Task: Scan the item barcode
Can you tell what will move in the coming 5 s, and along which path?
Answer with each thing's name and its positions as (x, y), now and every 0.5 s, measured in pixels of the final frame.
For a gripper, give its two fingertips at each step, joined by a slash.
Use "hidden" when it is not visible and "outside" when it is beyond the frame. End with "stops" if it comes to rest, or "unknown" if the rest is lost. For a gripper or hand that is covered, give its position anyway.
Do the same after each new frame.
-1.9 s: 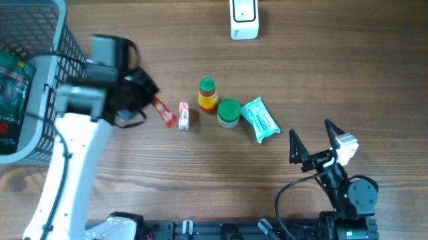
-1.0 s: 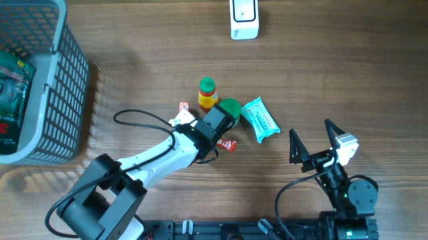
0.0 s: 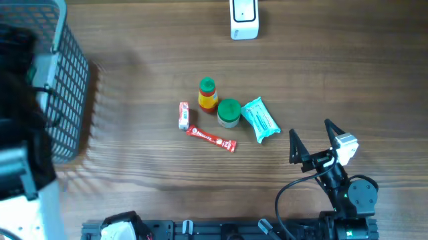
dark green foil pouch: (10, 101) (10, 101) (10, 101) (14, 101) (32, 101) (40, 99) (40, 99) (40, 99) (40, 99) (33, 100) (14, 100)
grey plastic basket: (30, 81) (30, 81) (30, 81) (30, 81) (31, 81) (39, 76) stops
robot's left gripper: outside outside outside/(12, 82) outside/(20, 100) outside/(23, 100) outside/(31, 93) outside/(17, 74) (37, 85)/(71, 86) (45, 97)/(77, 95) (57, 106)/(58, 106) (13, 77)/(14, 77)

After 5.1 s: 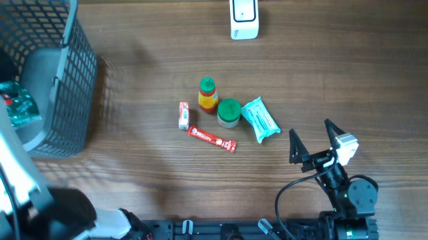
dark green foil pouch: (11, 100) (47, 69) (120, 66) (154, 85) (165, 101) (175, 117) (179, 124) stops
robot's left gripper: outside (14, 32)/(15, 31) (128, 62)/(128, 62) (174, 90)/(175, 90) (193, 100)/(194, 100) (184, 110)/(194, 103) (157, 102)/(186, 83) (119, 111)/(161, 112) (116, 128)/(157, 131) stops
robot's right gripper: (292, 130)/(324, 120) (292, 130)/(324, 120) (292, 130)/(324, 120) (292, 130)/(324, 120) (292, 130)/(324, 120) (292, 130)/(324, 120) (292, 130)/(324, 120) (293, 130)/(325, 119) (287, 134)/(302, 129) (281, 127)/(295, 129) (274, 105)/(307, 106)

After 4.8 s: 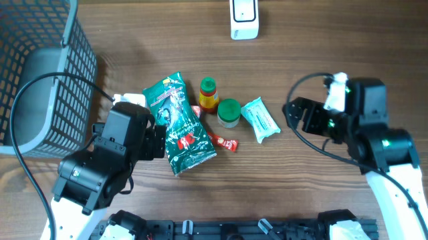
light teal wipes packet: (260, 119) (260, 119) (260, 123) (259, 126) (259, 128) (250, 121) (246, 119) (265, 121) (279, 121) stops
robot's right gripper: (284, 107)/(315, 114) (249, 118)/(277, 108) (244, 119)/(265, 109) (257, 116)/(260, 115) (257, 125)/(258, 125) (249, 118)/(249, 118) (245, 117)/(245, 116) (275, 114)/(279, 115) (267, 108)/(295, 121) (270, 104)/(289, 118) (270, 111)/(284, 120)

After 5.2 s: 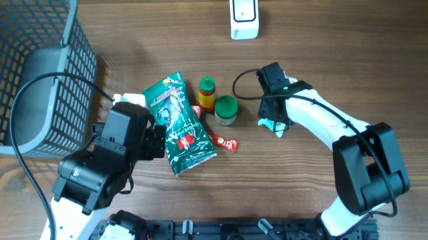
light teal wipes packet: (277, 120) (278, 120) (273, 118) (262, 112) (251, 107) (242, 112) (234, 116) (235, 115) (248, 96) (262, 76) (276, 57)
robot's right gripper: (268, 112)/(284, 115) (258, 109)/(290, 109) (263, 121)/(285, 123) (274, 123)/(276, 123) (250, 116)/(252, 116) (239, 129)/(238, 128) (236, 128)/(235, 127) (237, 128)/(236, 126) (245, 146)/(244, 144) (257, 95)/(259, 93) (276, 66)/(279, 65)

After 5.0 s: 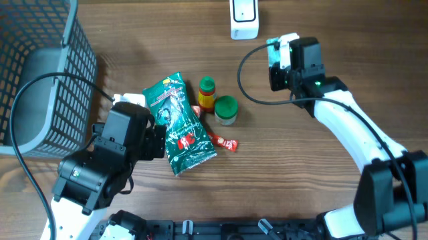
light teal wipes packet: (276, 57) (267, 28) (255, 18) (263, 8) (314, 3) hidden hidden hidden hidden hidden hidden
robot's right gripper: (276, 66)/(279, 65) (271, 14)/(273, 13) (257, 10)/(259, 8) (263, 11)/(264, 9) (382, 26)/(385, 24) outside outside (314, 41)/(320, 77) (229, 79)/(242, 111) (224, 95)/(236, 123) (220, 99)/(232, 125)

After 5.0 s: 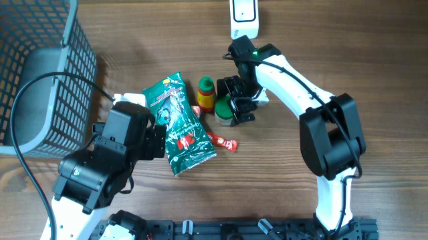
white jar with green lid: (226, 110) (226, 111) (235, 112) (254, 113) (260, 112) (263, 111) (266, 110) (267, 112) (267, 114) (270, 129) (273, 141)
robot's right gripper: (220, 99)/(232, 125) (218, 101)/(235, 125) (223, 107)/(235, 124) (243, 114)/(266, 112) (257, 98)/(291, 93) (262, 89)/(279, 117) (261, 92)/(274, 120) (259, 102)/(270, 123) (260, 111)/(273, 125) (254, 131)/(270, 146) (257, 136)/(273, 150)

